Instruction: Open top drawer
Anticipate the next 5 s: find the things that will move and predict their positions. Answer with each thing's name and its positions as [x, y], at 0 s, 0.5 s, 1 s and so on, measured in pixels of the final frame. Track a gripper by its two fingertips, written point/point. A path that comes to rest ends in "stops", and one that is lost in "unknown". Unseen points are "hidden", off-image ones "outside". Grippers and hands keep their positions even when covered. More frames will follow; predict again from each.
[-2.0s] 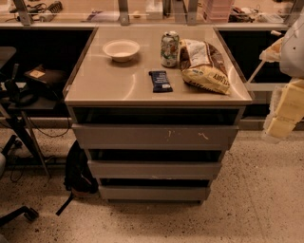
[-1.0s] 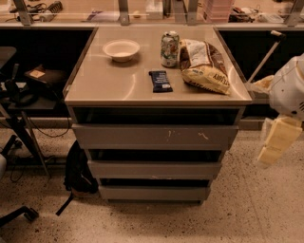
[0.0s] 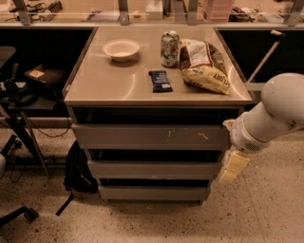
robot gripper: [223, 123]/[225, 181] [215, 124]/[215, 179] [209, 127]/[209, 179] [193, 131]/[196, 180] [187, 132]/[191, 179] [186, 126]/[188, 174] [185, 121]/[185, 169] [175, 122]/[173, 163] [174, 125]/[172, 155] [172, 127]/[171, 147] [171, 134]/[171, 152]

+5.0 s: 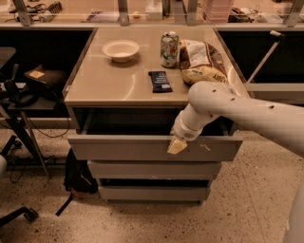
gray top drawer: [155, 137] [155, 137] [156, 138] [156, 138] [156, 138] [156, 138] [156, 139] [156, 140] [155, 142] [156, 144] [156, 146]
robot gripper: [171, 134]/[171, 152] [172, 133]/[171, 151] [172, 134]/[172, 151] [173, 134]/[173, 152] [173, 134]/[173, 152] [173, 135]/[173, 152] [172, 137]/[173, 154] [173, 140]/[173, 157] [173, 144]/[173, 161] [174, 149]/[174, 166] [175, 153]/[174, 170]

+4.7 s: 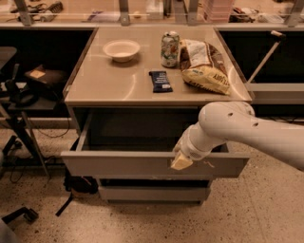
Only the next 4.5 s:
gray top drawer: [156, 145] [156, 147] [156, 148] [156, 151] [155, 153] [154, 155] [154, 158] [154, 159] stops
robot gripper: [174, 151]/[174, 168] [175, 154]/[174, 171] [176, 156]/[175, 174] [177, 161]/[175, 179] [176, 166]/[175, 184] [176, 170]/[175, 189] [178, 175]/[176, 195] [179, 179]/[176, 198] [180, 180]/[177, 199] [181, 181]/[178, 200]

